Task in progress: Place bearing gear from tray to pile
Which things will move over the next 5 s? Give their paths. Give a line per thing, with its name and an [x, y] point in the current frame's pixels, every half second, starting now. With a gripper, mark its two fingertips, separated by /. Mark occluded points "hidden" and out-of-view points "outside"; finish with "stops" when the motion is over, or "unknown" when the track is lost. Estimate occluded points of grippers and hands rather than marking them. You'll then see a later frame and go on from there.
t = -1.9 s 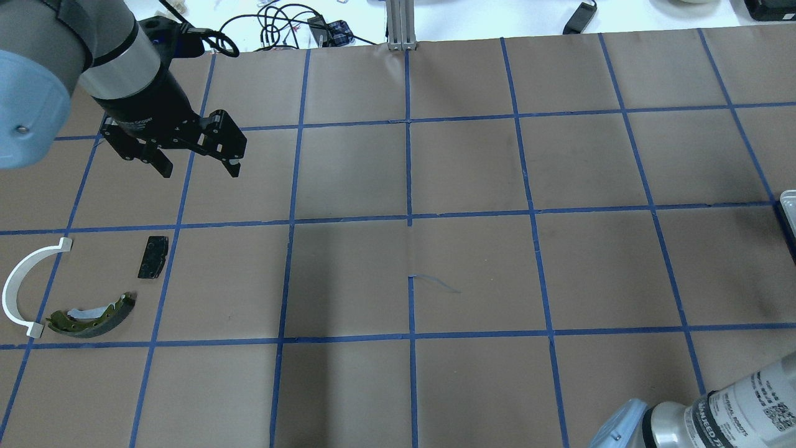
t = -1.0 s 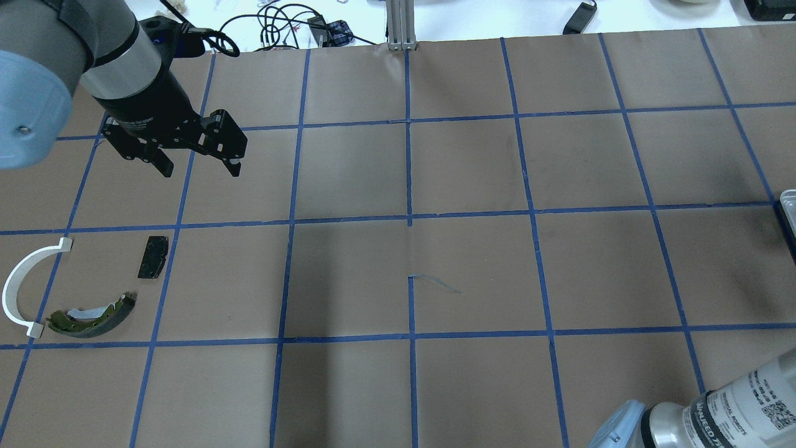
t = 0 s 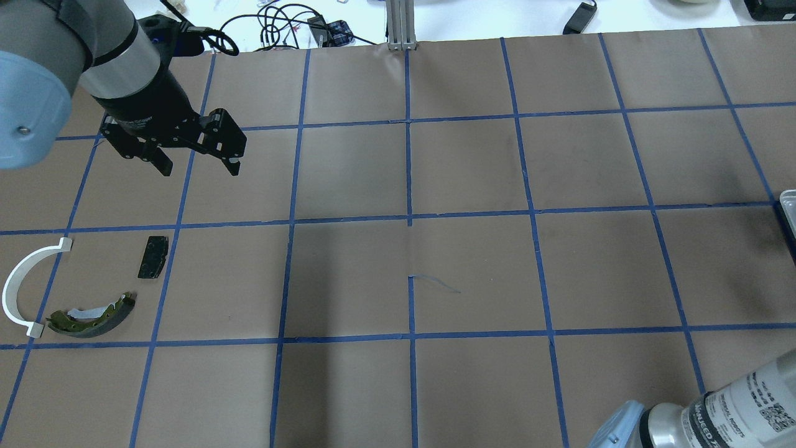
small black bearing gear: hidden hidden hidden hidden [759, 197] [614, 184] [454, 215] [384, 257] stops
robot's left gripper: [173, 171]/[235, 170] [173, 171]/[235, 170] [173, 171]/[234, 171] [173, 171]/[235, 171] [173, 171]/[234, 171] [173, 171]/[234, 171] [173, 171]/[235, 171] [170, 172]/[231, 171] [169, 174]/[229, 171] [219, 183]/[274, 180] [307, 216]/[356, 215]
robot's right gripper: outside outside outside outside [775, 196]/[784, 192] [619, 180]/[631, 177] [453, 216]/[465, 216] [385, 260]/[397, 262] [416, 219]/[448, 223] [581, 166]/[634, 170] [749, 186]/outside

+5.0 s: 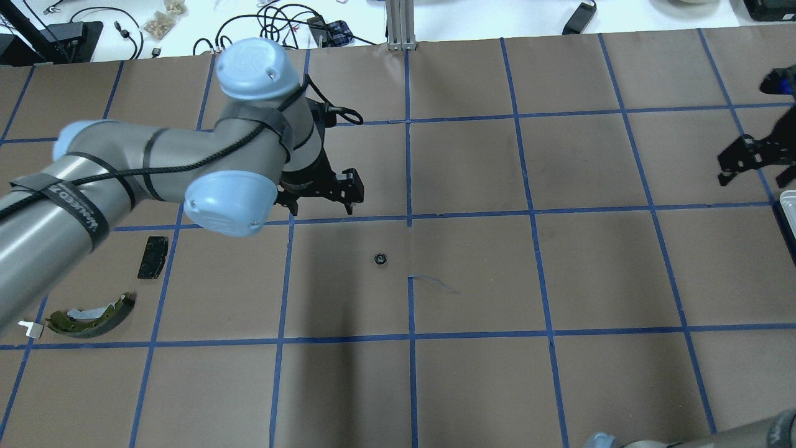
small black bearing gear: [381, 259] [381, 259] [381, 259] [381, 259] [378, 255] [365, 233] [294, 183] [161, 186] [104, 222] [110, 242] [115, 257]
small black bearing gear: hidden hidden hidden hidden hidden hidden hidden [715, 177] [535, 180] [427, 226] [394, 247]
robot's left gripper: [312, 219]/[360, 218] [349, 247]/[392, 246] [358, 258]/[395, 257] [362, 260]/[393, 259] [370, 260]/[387, 259] [364, 239]/[376, 239] [278, 182]/[291, 182] [156, 184]/[169, 185] [101, 224]/[113, 223] [110, 244]/[121, 244] [112, 260]/[123, 259]
robot's right gripper: [756, 190]/outside outside outside outside outside outside outside [736, 177]/[749, 176] [531, 178]/[544, 178] [419, 231]/[431, 230] [395, 245]/[408, 246]

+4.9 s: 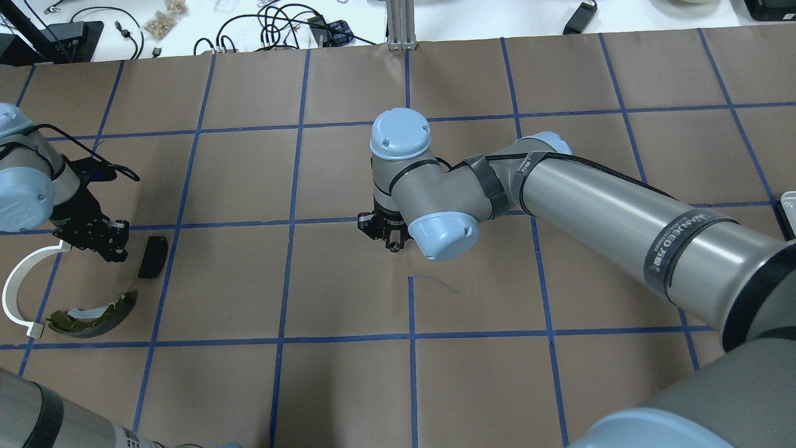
robot's left gripper: [114, 257]/[125, 257] [108, 264]/[119, 263] [94, 261]/[122, 260] [88, 226]/[133, 228] [168, 191]/[215, 191] [287, 201]/[334, 199] [341, 227]/[387, 226] [365, 237]/[409, 234] [375, 244]/[409, 242] [384, 247]/[401, 246] [386, 245]/[397, 245]
robot's right gripper: [396, 246]/[407, 246] [414, 193]/[454, 195] [534, 129]/[583, 124] [650, 111]/[702, 99] [682, 114]/[735, 100] [687, 114]/[740, 100] [686, 115]/[739, 101] [687, 111]/[740, 97] [686, 114]/[739, 100] [685, 114]/[738, 100] [672, 114]/[724, 103]

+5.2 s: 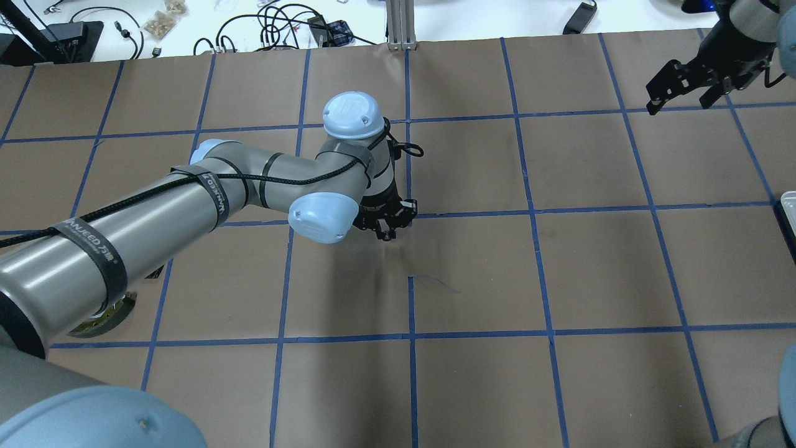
small black bearing gear: [387, 235] [341, 207] [175, 191] [119, 212] [90, 234] [102, 254] [105, 257] [106, 260] [107, 263] stops
robot's left gripper: [381, 236]/[392, 236] [301, 192]/[313, 191] [172, 191]/[183, 191] [94, 216]/[105, 216] [88, 242]/[98, 242] [98, 255]/[108, 255] [100, 257]/[109, 257] [100, 257]/[110, 257] [103, 260]/[113, 261] [98, 261]/[115, 262] [78, 252]/[113, 253]
robot's right gripper: [658, 110]/[709, 103] [640, 114]/[693, 115] [575, 137]/[629, 131] [537, 146]/[593, 140] stops

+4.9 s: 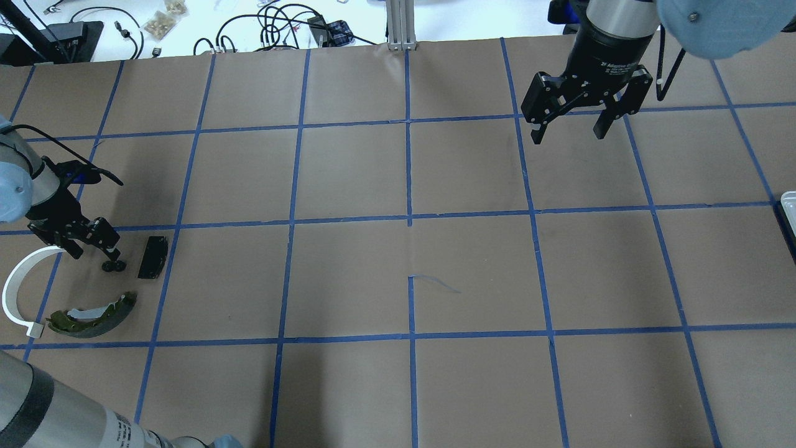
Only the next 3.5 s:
robot's left gripper: [83, 256]/[114, 257] [75, 234]/[116, 236] [102, 178]/[148, 180] [160, 137]/[213, 140] [187, 159]/[245, 161] [175, 183]/[235, 188] stops

